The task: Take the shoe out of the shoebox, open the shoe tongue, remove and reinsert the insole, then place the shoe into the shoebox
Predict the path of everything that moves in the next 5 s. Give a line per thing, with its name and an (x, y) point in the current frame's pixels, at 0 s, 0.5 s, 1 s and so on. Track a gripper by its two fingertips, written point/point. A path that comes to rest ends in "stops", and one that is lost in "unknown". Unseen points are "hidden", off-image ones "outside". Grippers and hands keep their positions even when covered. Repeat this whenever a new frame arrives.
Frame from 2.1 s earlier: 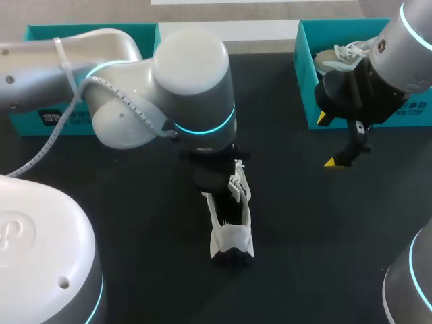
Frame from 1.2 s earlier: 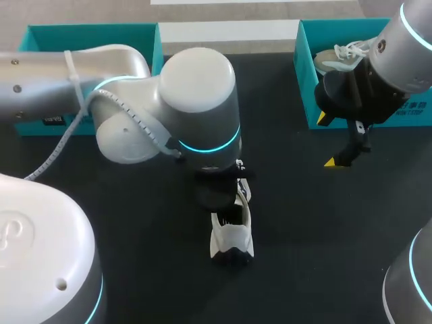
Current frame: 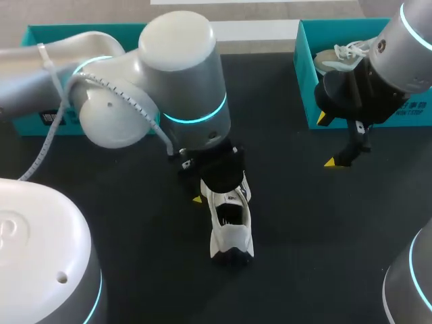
white sneaker with navy logo: (227, 207) (227, 207) (227, 207) (227, 207) (227, 207) (221, 206) (215, 181) (210, 141) (198, 110) (182, 101) (134, 72)
robot's left gripper: (234, 180)/(201, 200) (225, 188)/(204, 221) (213, 186)/(210, 223) (226, 213)/(226, 252) (231, 230)/(233, 268) (233, 246)/(235, 264) (230, 243)/(231, 250) (218, 197)/(218, 205) (204, 164)/(203, 172) (185, 154)/(184, 161) (120, 120)/(118, 126)

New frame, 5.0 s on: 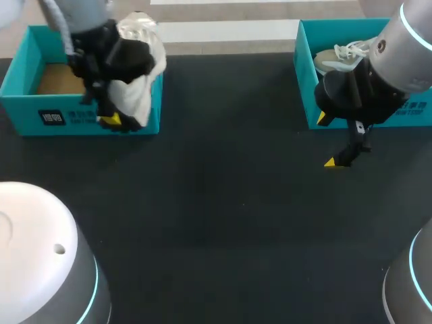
white sneaker with navy logo: (134, 72) (86, 62) (79, 59) (38, 41) (24, 30) (20, 24) (16, 12) (18, 11) (30, 13) (43, 20) (51, 30)
robot's left gripper: (120, 120)/(118, 126) (69, 104)/(65, 110) (64, 104)/(61, 110) (13, 79)/(9, 84) (0, 66)/outside (0, 63)/outside outside outside outside outside outside

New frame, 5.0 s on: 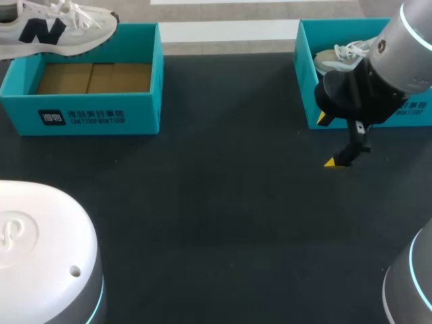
white sneaker with navy logo: (51, 30) (60, 39) (68, 49) (76, 62) (82, 76) (86, 90) (86, 94) stops
robot's left gripper: outside (1, 47)/outside (16, 53)/(9, 52) (25, 64)/(18, 63) (31, 82)/(25, 81) (36, 99)/(29, 98) (37, 108)/(31, 108) (42, 111)/(29, 109) (42, 98)/(28, 97) (35, 76)/(20, 75) (24, 59)/outside
robot's right gripper: (329, 168)/(322, 131) (329, 168)/(322, 131) (329, 168)/(322, 131) (329, 168)/(322, 131) (329, 168)/(322, 131) (329, 168)/(322, 131) (329, 168)/(322, 131) (329, 168)/(322, 131) (329, 168)/(322, 131) (329, 168)/(322, 131) (331, 159)/(329, 123)

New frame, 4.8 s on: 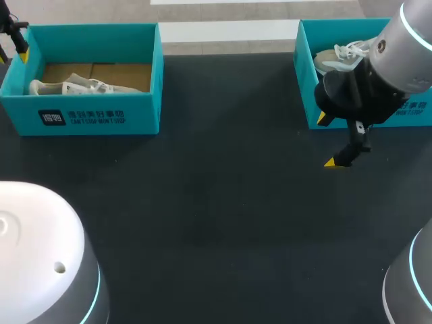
robot's left gripper: (25, 64)/(8, 65) (23, 56)/outside stops
robot's right gripper: (329, 168)/(322, 131) (331, 128)/(340, 98) (333, 85)/(357, 69) (334, 83)/(363, 70) (369, 47)/(405, 43) (379, 33)/(417, 33) (389, 25)/(427, 25) (402, 23)/outside (404, 26)/outside (403, 27)/outside (391, 50)/(425, 48)

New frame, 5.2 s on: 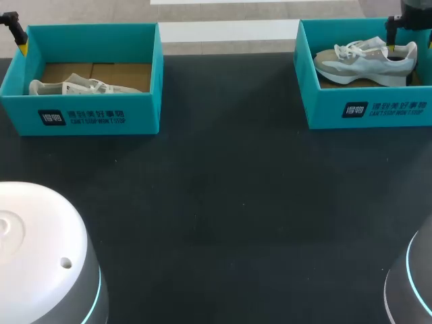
beige and white sneaker: (367, 63) (367, 63) (367, 63) (367, 63) (366, 56) (368, 36) (370, 24) (367, 23) (354, 42) (332, 51) (310, 60)
robot's right gripper: (393, 52)/(426, 49) (394, 51)/(425, 49) (399, 58)/(419, 57) (403, 65)/(419, 64) (411, 63)/(416, 63) (418, 39)/(422, 38) (426, 21)/(431, 20) (429, 13)/outside (408, 37)/(413, 36) (385, 51)/(390, 50) (384, 56)/(389, 55)

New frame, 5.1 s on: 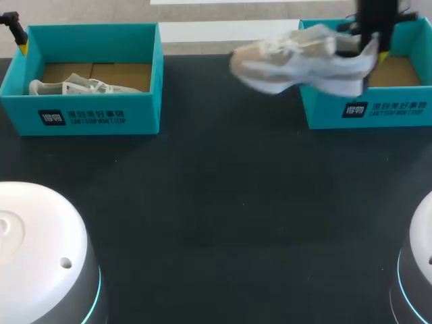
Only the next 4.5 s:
beige and white sneaker: (305, 61) (276, 95) (247, 128) (218, 161) (207, 178) (203, 186) (195, 206) (186, 221) stops
robot's right gripper: (371, 64)/(377, 64) (330, 107)/(336, 106) (328, 107)/(334, 106) (291, 163)/(297, 163) (279, 178)/(285, 178) (270, 184)/(275, 183) (260, 208)/(265, 208) (250, 216)/(255, 215) (234, 216)/(257, 212) (210, 205)/(249, 194)

